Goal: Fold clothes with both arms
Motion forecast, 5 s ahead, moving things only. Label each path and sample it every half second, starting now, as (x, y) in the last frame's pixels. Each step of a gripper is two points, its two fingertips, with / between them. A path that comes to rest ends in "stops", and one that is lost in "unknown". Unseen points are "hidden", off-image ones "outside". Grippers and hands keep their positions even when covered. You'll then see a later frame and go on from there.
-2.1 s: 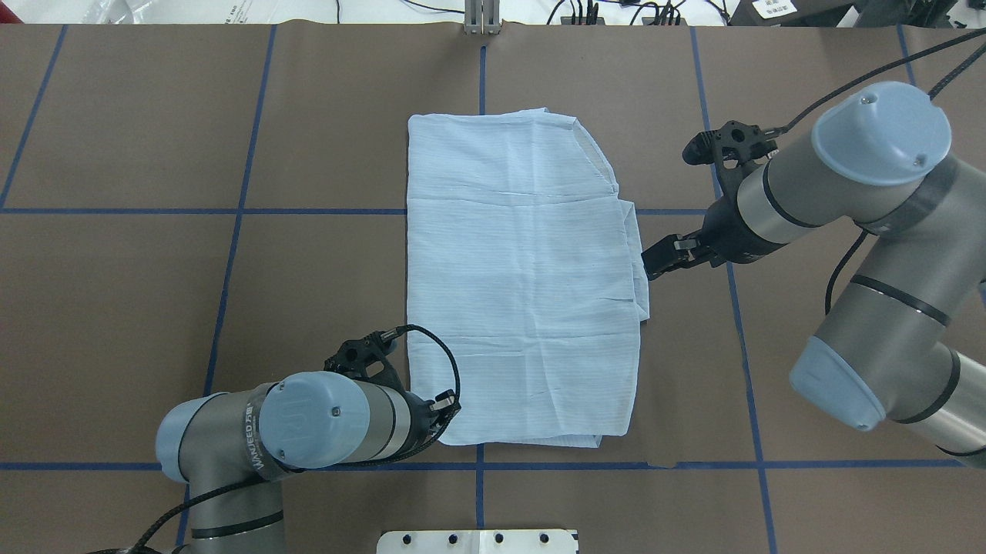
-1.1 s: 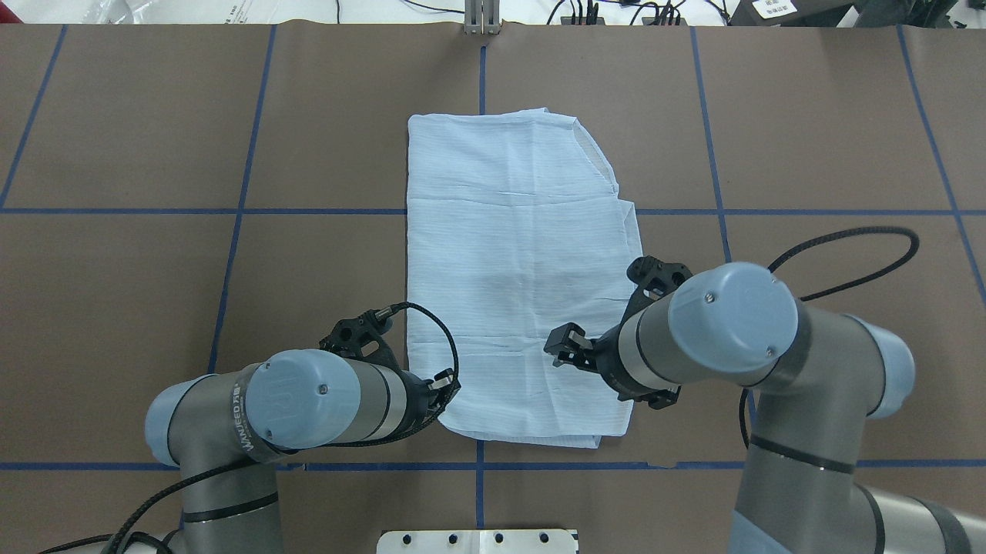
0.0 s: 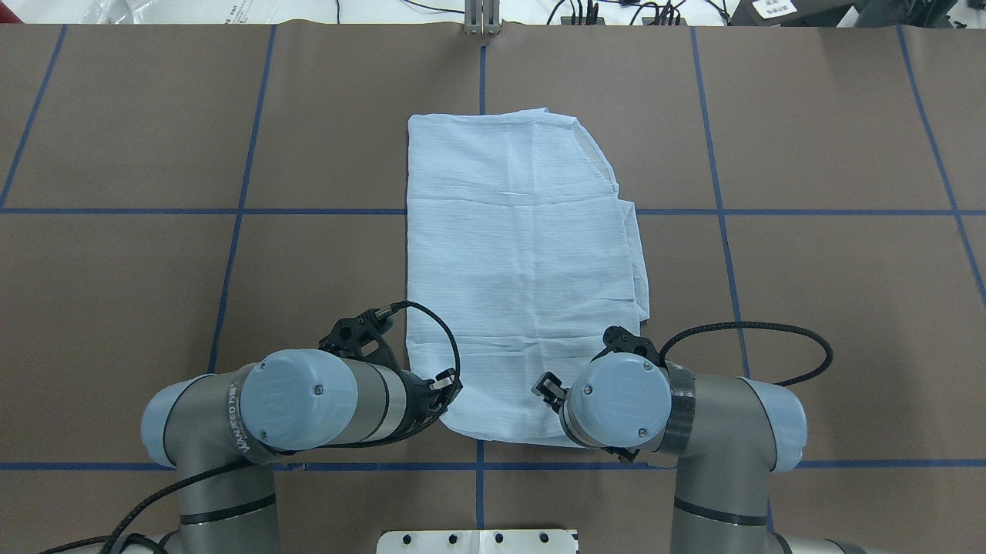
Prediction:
robot's right gripper: (555, 401)/(605, 439) (557, 405)/(606, 443) (564, 415)/(614, 452) (567, 419)/(616, 455) (576, 428)/(604, 448) (573, 426)/(605, 450) (572, 422)/(609, 449) (567, 417)/(618, 454) stops

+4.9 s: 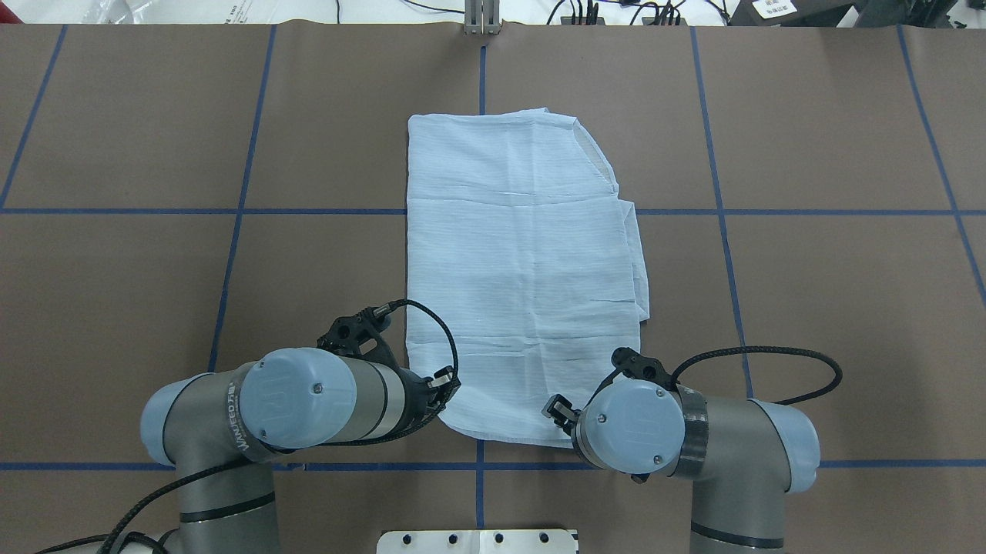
light blue shirt: (522, 280) (522, 280) (522, 280) (522, 280) (522, 280) (522, 280) (522, 280) (522, 280) (522, 282) (519, 306) (509, 360)
robot's left gripper: (439, 402)/(440, 402) (439, 402)/(440, 402) (439, 402)/(440, 402) (440, 404)/(440, 404) (439, 404)/(440, 403) (439, 404)/(440, 403) (438, 404)/(439, 403) (440, 403)/(440, 403) (435, 405)/(436, 405) (417, 434)/(417, 434) (393, 501)/(394, 500)
robot's right gripper: (564, 421)/(615, 458) (565, 423)/(616, 459) (566, 427)/(617, 463) (565, 429)/(612, 462) (571, 430)/(602, 452) (579, 430)/(595, 441) (583, 430)/(588, 433) (579, 423)/(579, 423) (582, 420)/(582, 421) (580, 437)/(580, 437) (576, 482)/(577, 483)

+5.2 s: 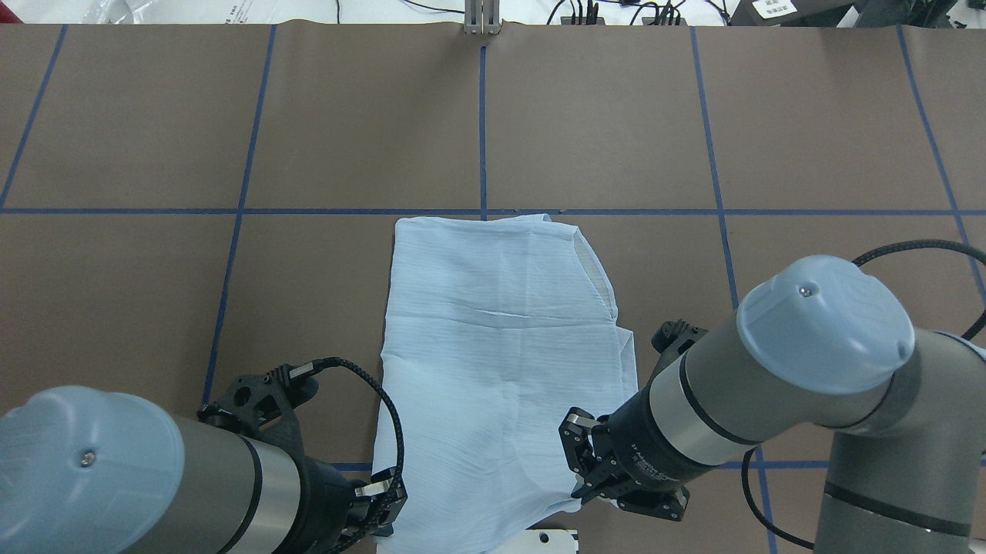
light blue shirt: (504, 383) (506, 353) (506, 333) (503, 330) (500, 325) stops
robot's left gripper: (386, 520)/(387, 520) (375, 446)/(376, 446) (399, 359)/(399, 359) (400, 315)/(401, 315) (409, 259)/(409, 259) (393, 229)/(393, 229) (388, 230)/(404, 220) (358, 233)/(406, 203) (272, 175)/(327, 154) (76, 88)/(140, 87) outside
robot's right gripper: (579, 489)/(579, 490) (585, 402)/(586, 402) (583, 289)/(583, 290) (560, 256)/(561, 257) (547, 250)/(548, 250) (544, 245)/(545, 245) (528, 224)/(546, 238) (505, 199)/(554, 233) (544, 168)/(601, 184) (720, 113)/(780, 110) (924, 115)/(984, 101)

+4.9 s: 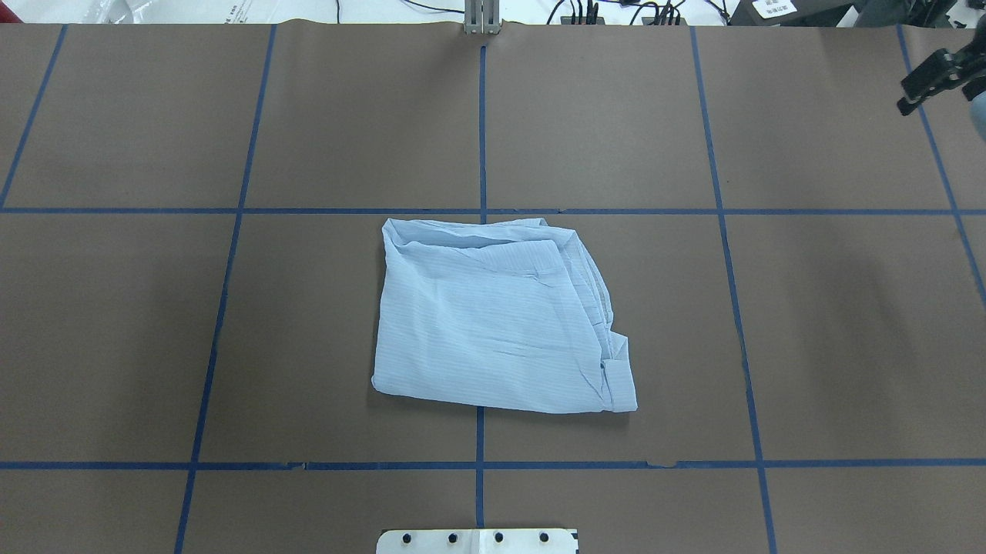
robot's right gripper: (899, 111)/(959, 98) outside outside outside outside outside outside outside outside stops

